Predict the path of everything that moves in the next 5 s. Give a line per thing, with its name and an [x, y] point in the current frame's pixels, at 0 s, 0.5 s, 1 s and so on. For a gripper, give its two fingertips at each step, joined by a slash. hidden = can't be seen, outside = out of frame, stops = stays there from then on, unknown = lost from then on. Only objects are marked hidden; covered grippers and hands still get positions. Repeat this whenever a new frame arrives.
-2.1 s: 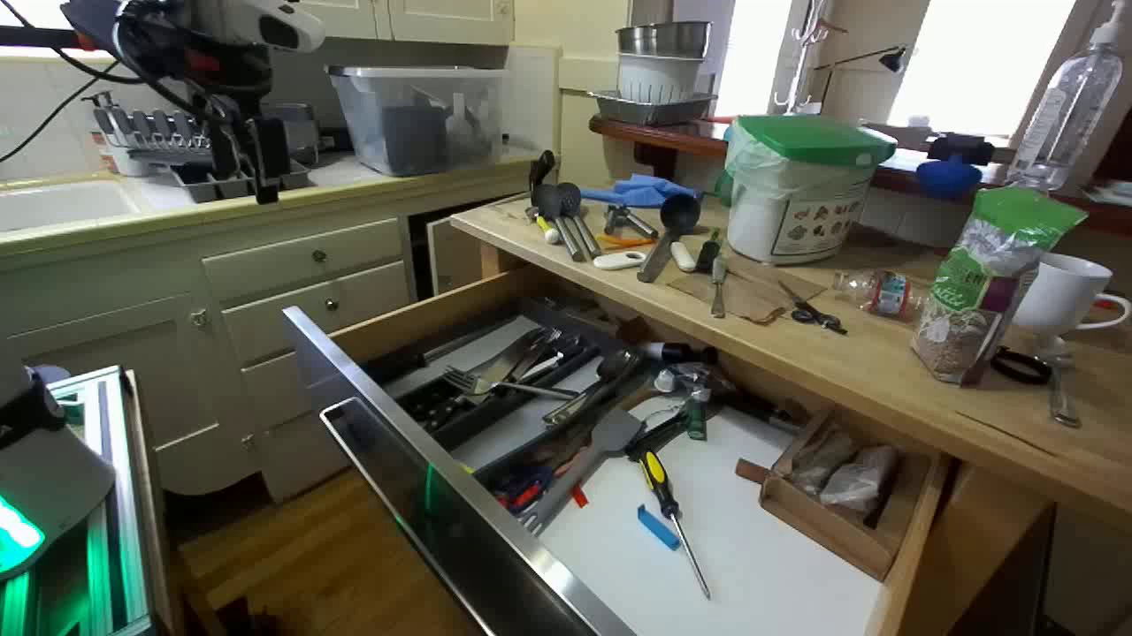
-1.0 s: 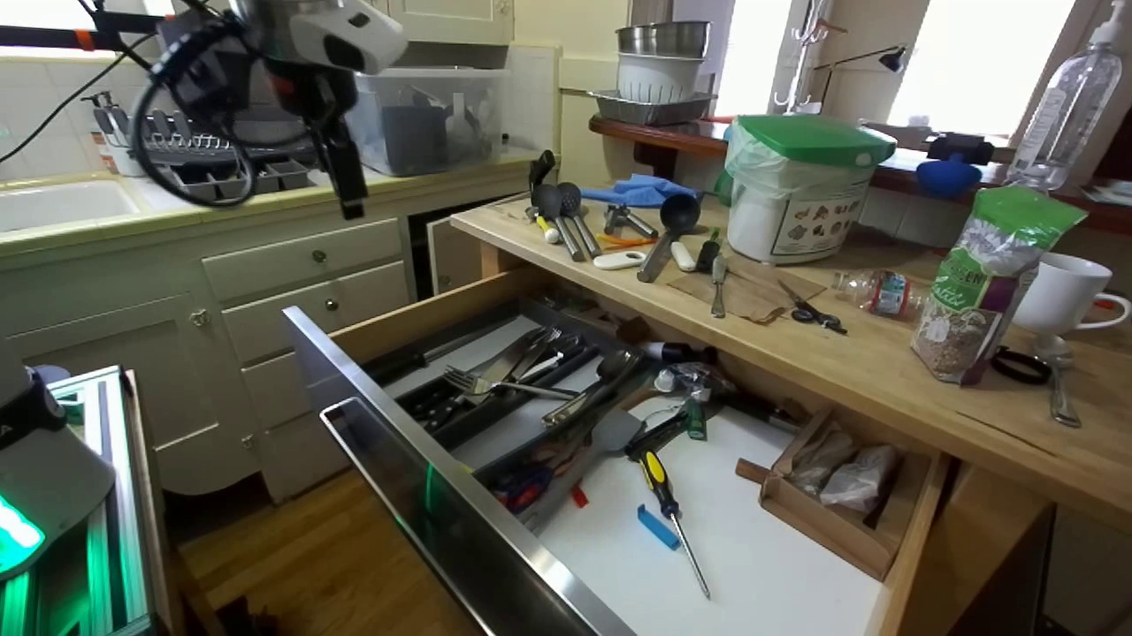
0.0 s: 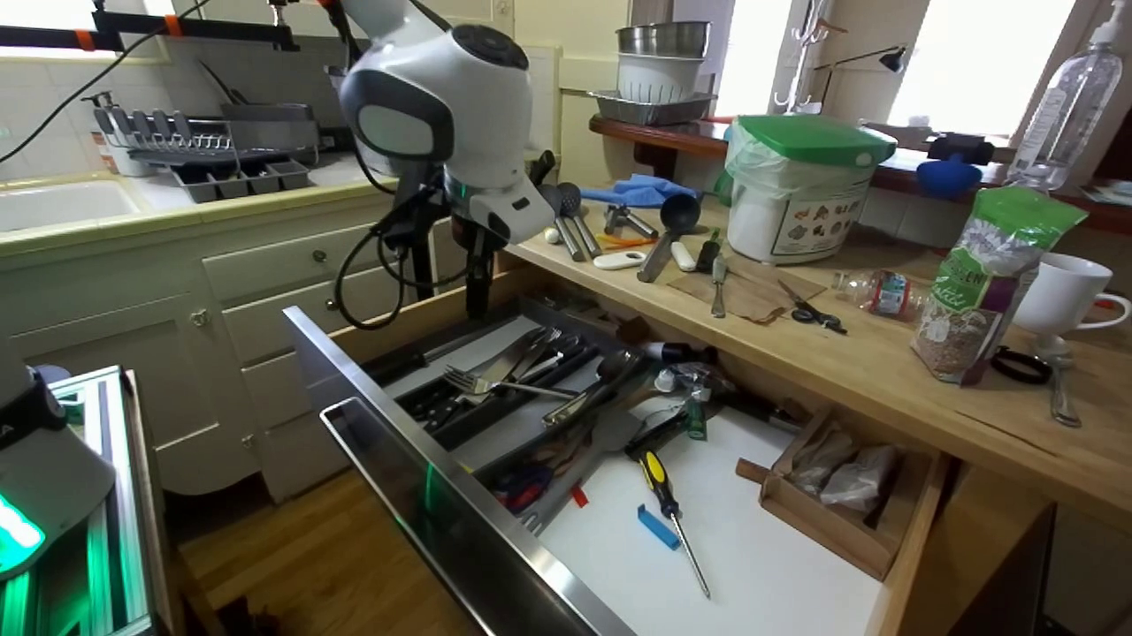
gripper: [476, 317]/[479, 274] [480, 327]/[482, 285] [493, 341]/[497, 297] [518, 368]/[522, 325] [522, 385]/[526, 352] [520, 394]/[524, 371] [521, 396]/[524, 374] [522, 392]/[523, 385] [508, 383]/[508, 377] [520, 389]/[517, 383] [528, 388]/[524, 384]

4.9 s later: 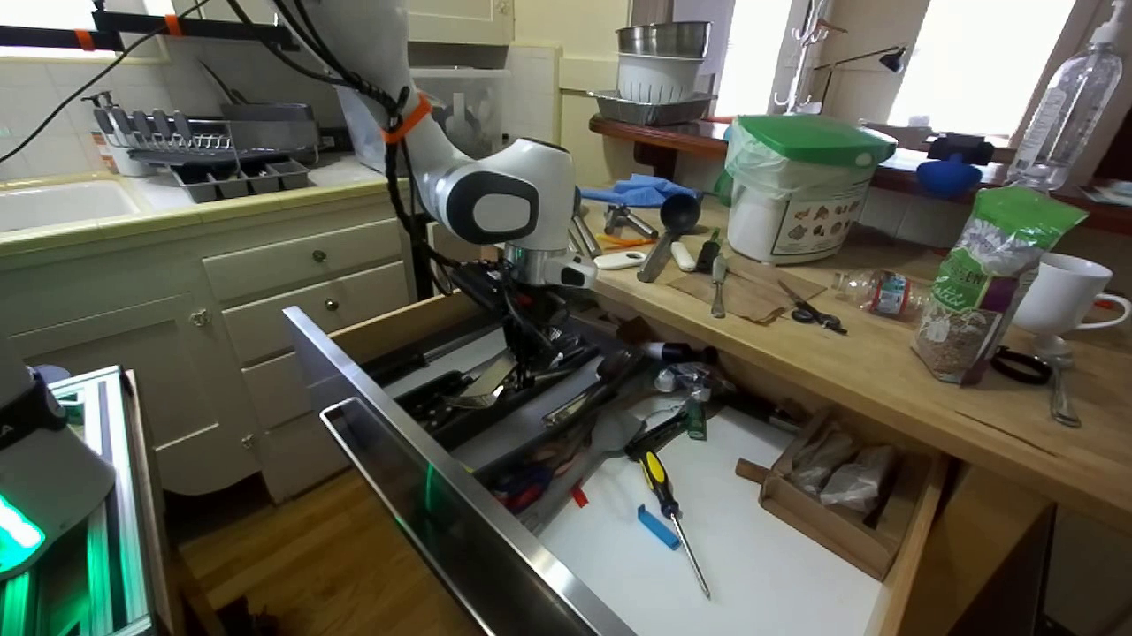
silver fork: [509, 385] [515, 387] [524, 385] [539, 381] [554, 376] [563, 375] [570, 378] [572, 385] [574, 392] stops
gripper: [527, 387]/[523, 382] [530, 391]/[525, 387] [539, 390]/[533, 387] [552, 385]/[545, 382] [563, 380]/[556, 378] [572, 378]/[565, 376] [574, 376]/[567, 374] [580, 379]/[569, 375] [589, 376]/[557, 364] [558, 373]/[526, 352] [568, 363]/[535, 343]

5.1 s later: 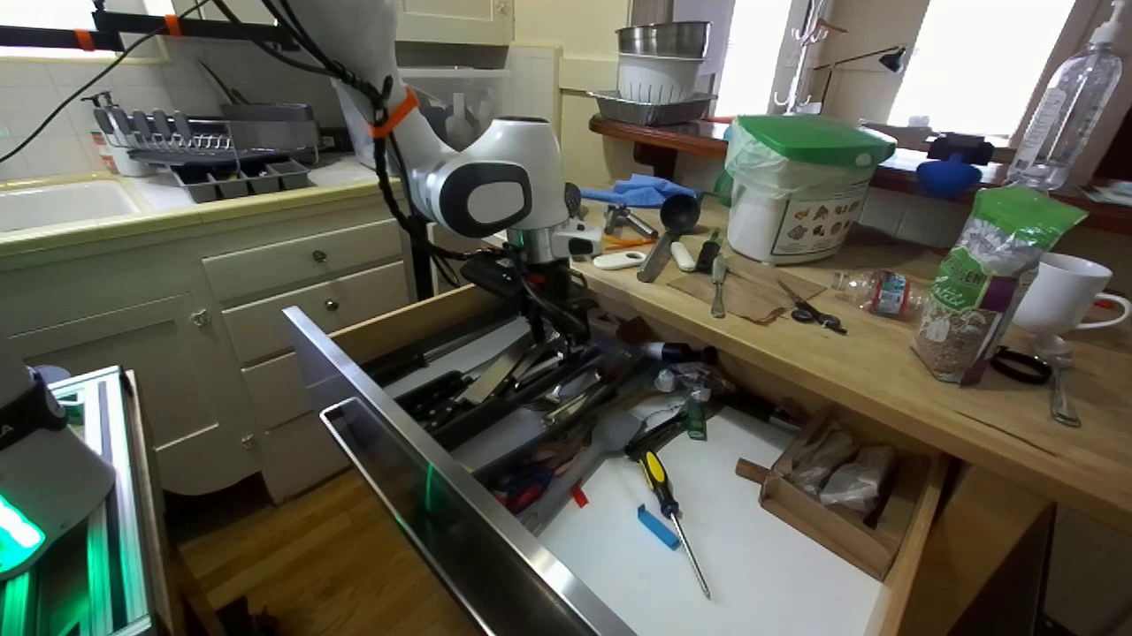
gripper: [573, 361]/[539, 342] [584, 362]/[566, 354] [591, 373]/[580, 369] [597, 382]/[592, 380] [603, 386]/[595, 382] [606, 387]/[593, 382] [602, 390]/[581, 381] [599, 393]/[588, 388] stops

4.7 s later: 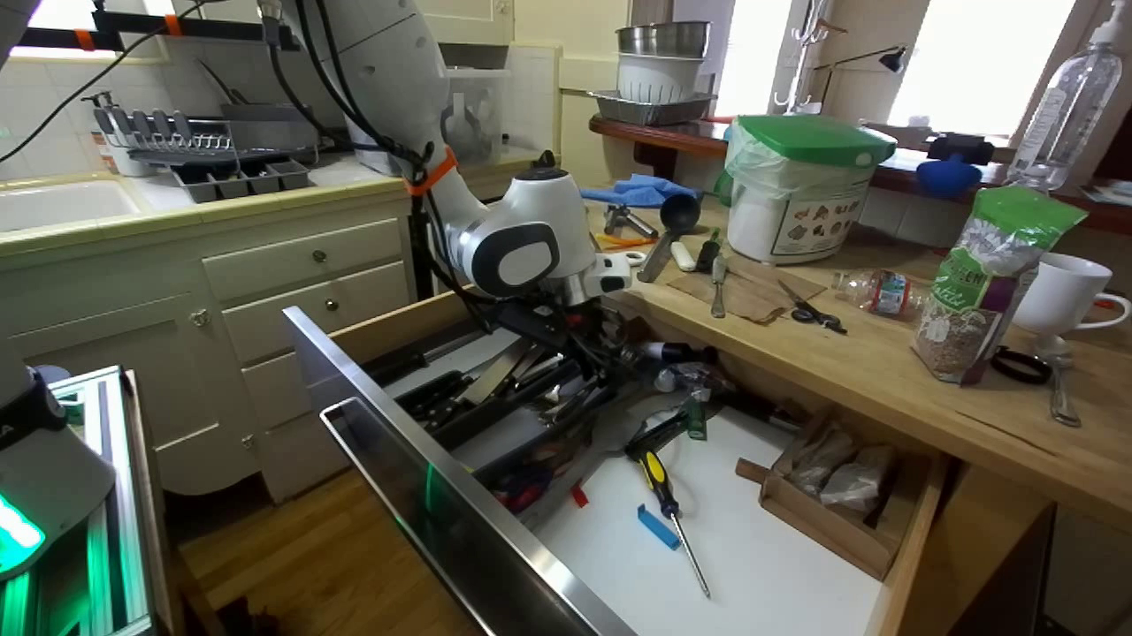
silver spoon: [591, 387] [591, 387] [590, 386] [582, 383] [563, 373] [544, 364] [533, 361] [537, 366] [540, 371] [546, 375] [548, 376]
gripper: [603, 383]/[589, 377] [600, 385]/[592, 381] [596, 380]/[593, 379] [591, 376]/[588, 375] [571, 365]/[568, 364] [553, 348]/[551, 347] [547, 352]/[544, 351] [550, 357]/[548, 357] [557, 362]/[546, 359] [566, 358]/[536, 349] [560, 351]/[526, 338]

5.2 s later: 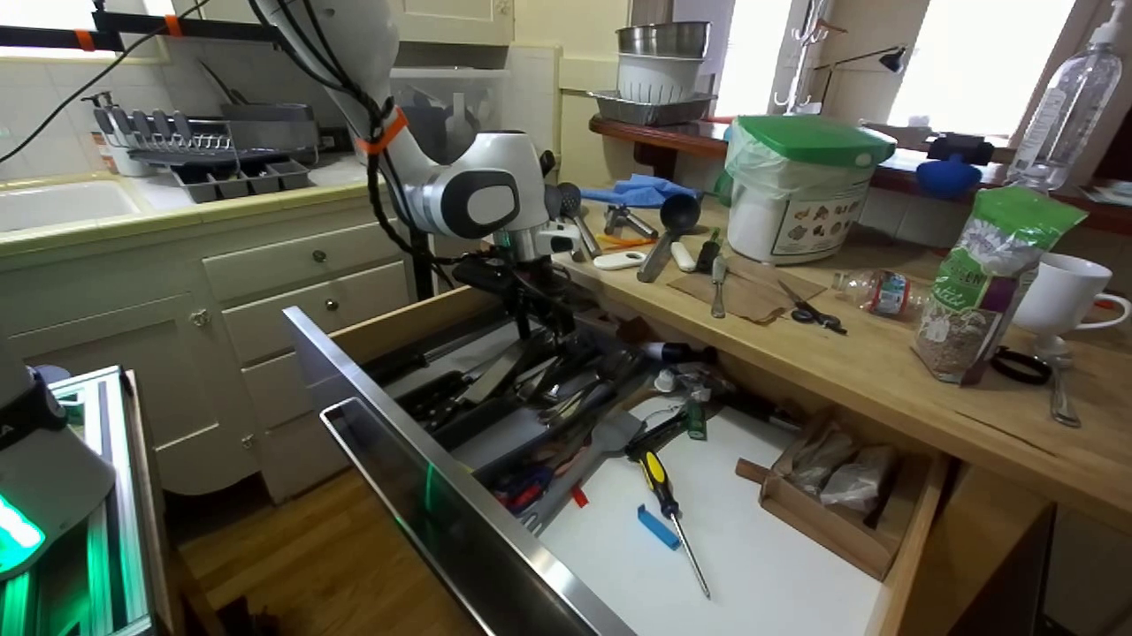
gripper: [560, 351]/[527, 338] [566, 353]/[532, 338] [578, 360]/[541, 344] [572, 355]/[545, 330] [559, 357]/[550, 322] [549, 356]/[559, 316] [546, 353]/[570, 313] [538, 368]/[567, 329] [541, 368]/[576, 332] [557, 364]/[607, 340] [560, 349]/[615, 340]

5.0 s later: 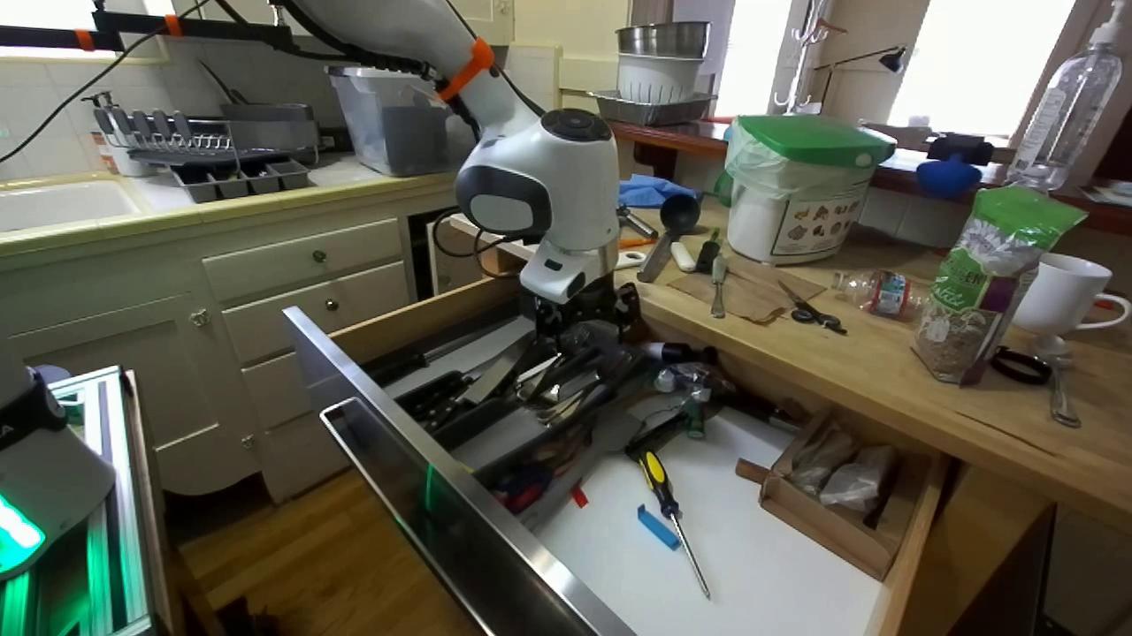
gripper: [560, 349]/[615, 340] [552, 349]/[605, 347] [550, 347]/[603, 347] [547, 338]/[598, 348] [549, 348]/[597, 364] [551, 363]/[598, 383] [565, 365]/[612, 382] [563, 364]/[611, 381] [557, 361]/[603, 378] [543, 362]/[587, 380] [549, 356]/[591, 374]

